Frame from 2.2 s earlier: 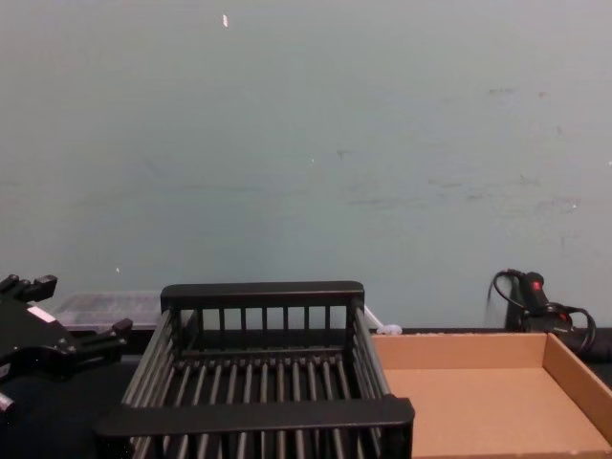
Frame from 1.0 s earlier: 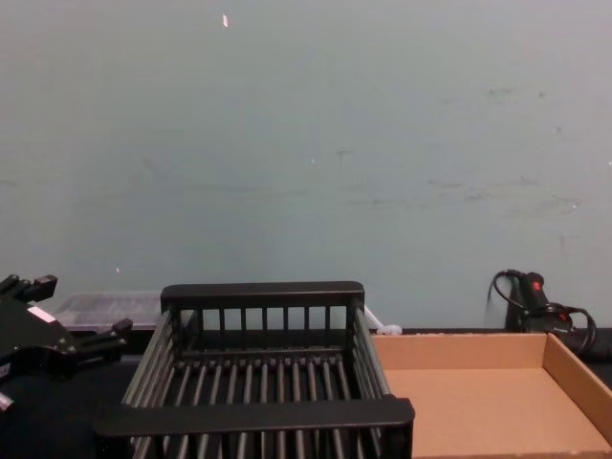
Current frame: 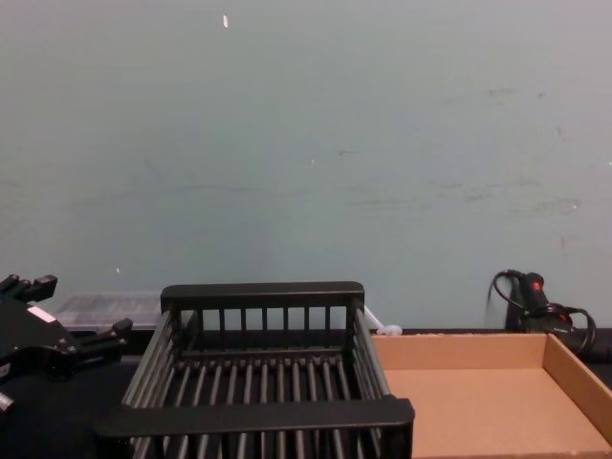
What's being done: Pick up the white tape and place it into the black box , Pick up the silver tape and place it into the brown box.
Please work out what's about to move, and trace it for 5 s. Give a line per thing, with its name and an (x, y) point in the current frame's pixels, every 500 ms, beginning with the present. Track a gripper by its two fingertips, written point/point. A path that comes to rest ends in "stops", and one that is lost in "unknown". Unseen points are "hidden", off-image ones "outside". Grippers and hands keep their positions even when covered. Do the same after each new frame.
silver tape roll: hidden hidden hidden (602, 433) (559, 383) (498, 347) (428, 329) (373, 327) (362, 325) (405, 320) (455, 330)
right gripper: outside outside outside outside (545, 343)/(559, 333) (501, 325)/(516, 315) (432, 307)/(447, 297) (376, 305)/(391, 294) (364, 303)/(379, 293) (408, 301)/(422, 292) (457, 311)/(472, 303)

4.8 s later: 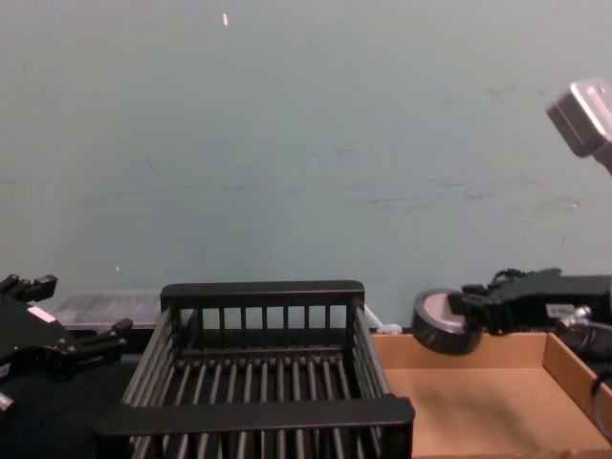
silver tape roll: (447, 321) (467, 342) (465, 377) (464, 398) stops
right gripper: (449, 303)/(465, 295) (469, 323)/(483, 315) (460, 326)/(487, 311) (449, 330)/(494, 307) (451, 330)/(503, 304) (458, 343)/(515, 312) (481, 403)/(532, 363) (470, 434)/(518, 416) (461, 457)/(507, 457) outside outside

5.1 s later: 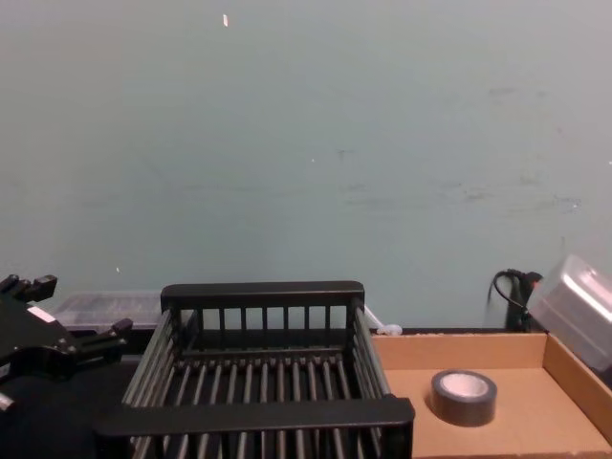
right gripper: outside outside outside outside outside outside outside outside outside (537, 457)/(547, 450) (540, 415)/(549, 403)

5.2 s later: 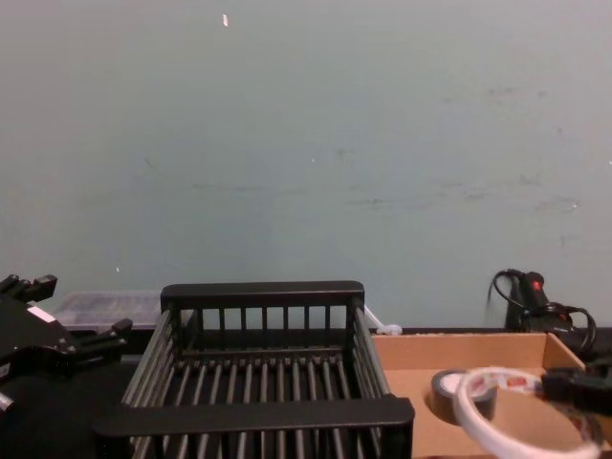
white tape roll: (528, 419) (466, 362) (420, 348) (374, 333) (337, 337) (331, 406) (317, 423) stops
right gripper: (541, 388)/(550, 378) (483, 333)/(492, 324) (437, 319)/(447, 310) (391, 305)/(401, 296) (354, 294)/(365, 285) (348, 297)/(368, 282) (340, 300)/(380, 273) (372, 294)/(418, 264) (491, 318)/(499, 296) (567, 337)/(552, 319) (579, 349)/(564, 330)

